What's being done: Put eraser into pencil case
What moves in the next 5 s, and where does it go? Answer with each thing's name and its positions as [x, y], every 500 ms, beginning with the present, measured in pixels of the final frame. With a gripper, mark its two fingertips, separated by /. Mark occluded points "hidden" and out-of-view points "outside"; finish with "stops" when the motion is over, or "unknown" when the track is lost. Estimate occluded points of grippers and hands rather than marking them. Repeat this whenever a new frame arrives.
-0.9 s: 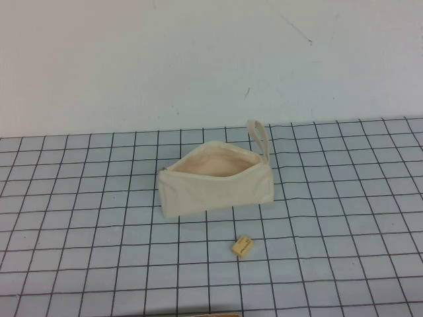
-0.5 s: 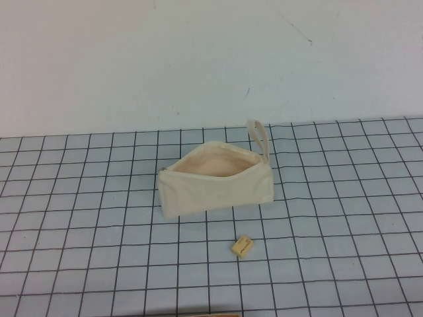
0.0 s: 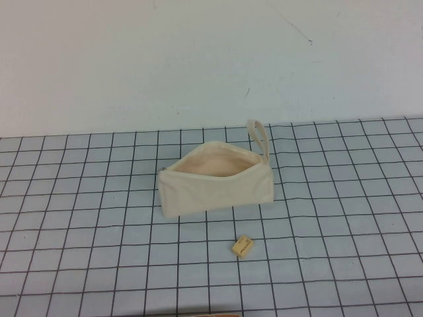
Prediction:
small yellow eraser: [243, 246] [243, 246] [243, 246] [243, 246] [243, 246] [243, 246] [243, 246] [243, 246] [244, 245] [213, 234] hidden
robot's right gripper: outside outside outside outside outside [354, 231]/[354, 230] [260, 247]/[277, 219] [240, 254]/[257, 228] [243, 249]/[251, 235] [214, 243]/[222, 231] [200, 134]/[208, 120]

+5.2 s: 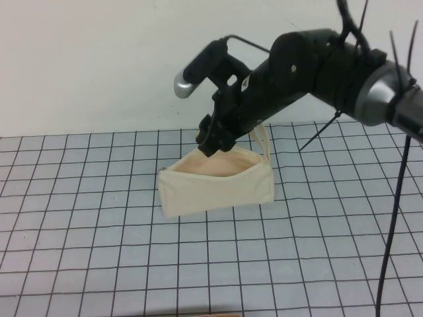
robot's right gripper: [202, 140]/[216, 125] [230, 94]/[240, 81] outside outside outside outside outside outside stops

